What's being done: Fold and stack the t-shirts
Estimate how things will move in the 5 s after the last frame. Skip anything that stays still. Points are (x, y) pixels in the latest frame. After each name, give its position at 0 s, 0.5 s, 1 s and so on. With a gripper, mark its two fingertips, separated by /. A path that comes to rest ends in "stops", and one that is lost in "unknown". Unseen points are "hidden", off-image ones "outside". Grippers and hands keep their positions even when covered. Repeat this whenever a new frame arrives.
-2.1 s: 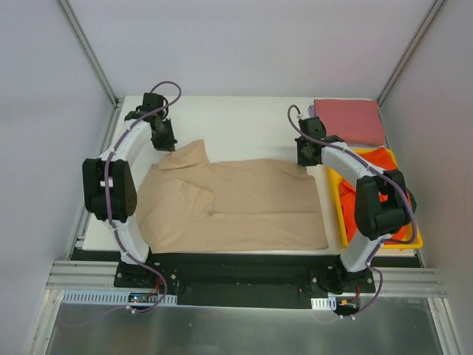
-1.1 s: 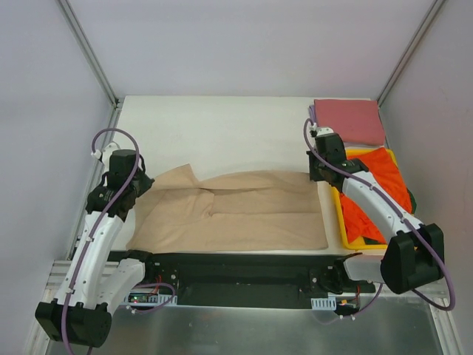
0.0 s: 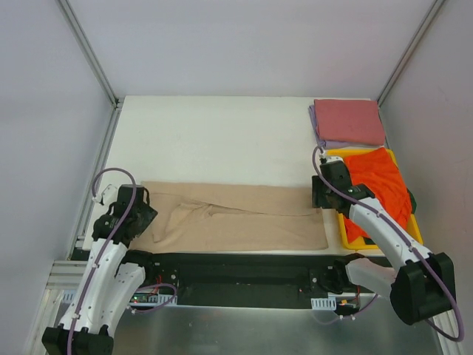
tan t-shirt: (228, 217) (228, 217) (228, 217) (228, 217) (228, 217) (227, 216) (230, 206) (242, 177) stops
robot's left gripper: (142, 224)/(152, 213) (163, 206)/(183, 188) (202, 228)/(225, 221) (196, 214)/(219, 207) (194, 229)/(217, 220) (184, 217)/(206, 204) (177, 202)/(193, 184) (222, 117)/(232, 100) (247, 118)/(257, 103) (231, 103)/(247, 91) (217, 206)/(237, 199)
robot's right gripper: (316, 201)/(332, 201) (293, 197)/(316, 197) (289, 199)/(311, 200) (287, 202)/(309, 202) (286, 204)/(307, 205) (282, 202)/(303, 201) (270, 204)/(291, 202) (249, 219)/(268, 214) (240, 227)/(258, 221) (247, 228)/(265, 216) (257, 254)/(270, 240)

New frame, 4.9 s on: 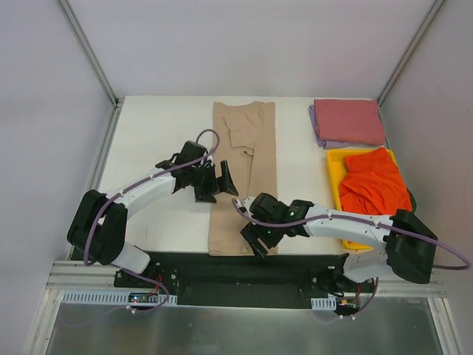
tan t-shirt: (244, 179) (244, 179) (244, 179) (244, 180) (244, 181) (245, 181) (245, 181) (245, 181) (245, 179) (245, 160) (246, 151)
robot's left gripper: (217, 199)/(238, 192) (215, 217)/(236, 210) (212, 218)/(234, 211) (212, 219)/(234, 212) (213, 218)/(234, 210) (196, 244)/(218, 237) (203, 256)/(217, 252) (209, 255)/(213, 254) (214, 249)/(214, 249) (221, 205)/(222, 205) (221, 158)/(222, 157)
robot's right gripper: (256, 253)/(269, 239) (266, 247)/(275, 238) (273, 240)/(274, 239) (273, 253)/(281, 246) (257, 246)/(277, 231) (267, 250)/(291, 249) (266, 250)/(284, 255) (272, 251)/(283, 255) (275, 251)/(275, 251) (271, 210)/(271, 210) (274, 161)/(274, 161)

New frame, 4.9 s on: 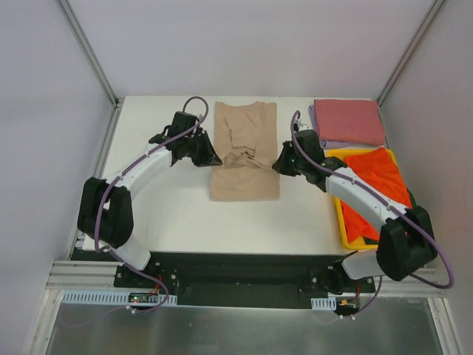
tan t-shirt: (245, 152) (246, 149) (246, 149) (246, 149) (246, 149) (248, 153) (250, 155) (250, 155) (250, 155) (244, 167) (240, 203)
robot's left gripper: (221, 162)/(222, 162) (222, 149)/(223, 149) (220, 153)/(225, 151) (214, 159)/(234, 150) (219, 191)/(238, 183) (214, 207)/(233, 199) (210, 200)/(226, 193) (218, 197)/(219, 197) (219, 197)/(220, 196) (210, 203)/(210, 203) (194, 207)/(195, 207)
robot's right gripper: (275, 167)/(275, 167) (273, 152)/(273, 152) (270, 152)/(274, 152) (261, 154)/(281, 158) (253, 175)/(270, 181) (257, 188)/(275, 194) (269, 193)/(289, 199) (271, 200)/(291, 208) (275, 197)/(282, 201) (275, 209)/(275, 209) (272, 229)/(272, 229)

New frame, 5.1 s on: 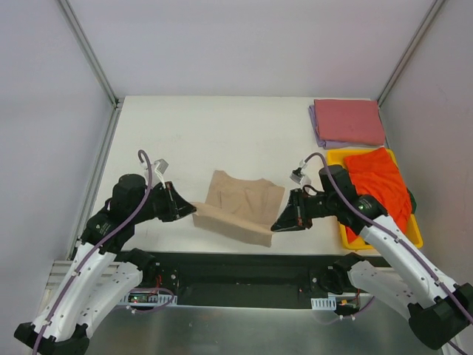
tan t-shirt: (239, 209) (240, 208) (240, 204) (239, 202) (239, 201) (240, 201) (243, 199) stops
robot's left gripper: (194, 207)/(195, 207) (200, 185)/(201, 185) (211, 172)/(211, 171) (214, 171)/(215, 171) (203, 166)/(225, 159) (221, 170)/(240, 162) (220, 177)/(239, 168) (204, 167)/(225, 159) (165, 190)/(187, 177) (169, 203)/(191, 190) (170, 203)/(192, 190)
robot's right gripper: (272, 229)/(272, 229) (278, 207)/(278, 207) (283, 194)/(283, 194) (281, 190)/(281, 190) (277, 175)/(294, 186) (258, 181)/(275, 188) (259, 174)/(276, 182) (279, 164)/(302, 166) (284, 184)/(307, 189) (263, 192)/(285, 195) (261, 198)/(276, 199)

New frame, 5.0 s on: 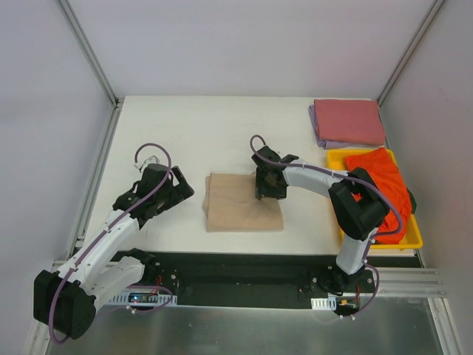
tan t-shirt: (245, 202) (255, 181) (289, 143) (318, 123) (329, 106) (337, 107) (343, 113) (345, 117) stops
robot's left gripper: (170, 203)/(192, 190) (167, 203)/(190, 190) (160, 206)/(182, 192) (156, 205)/(179, 191) (157, 206)/(180, 191) (158, 206)/(181, 191) (160, 204)/(183, 190) (160, 203)/(184, 188) (162, 202)/(185, 188) (162, 189)/(186, 175) (167, 189)/(189, 179)
robot's right gripper: (261, 198)/(275, 199) (269, 167)/(270, 167) (305, 125)/(306, 125) (332, 101)/(333, 100) (349, 76)/(349, 76) (351, 96)/(352, 96) (367, 103)/(368, 103) (367, 107)/(367, 107) (355, 103)/(379, 104) (368, 81)/(397, 89) (319, 180)/(340, 188)

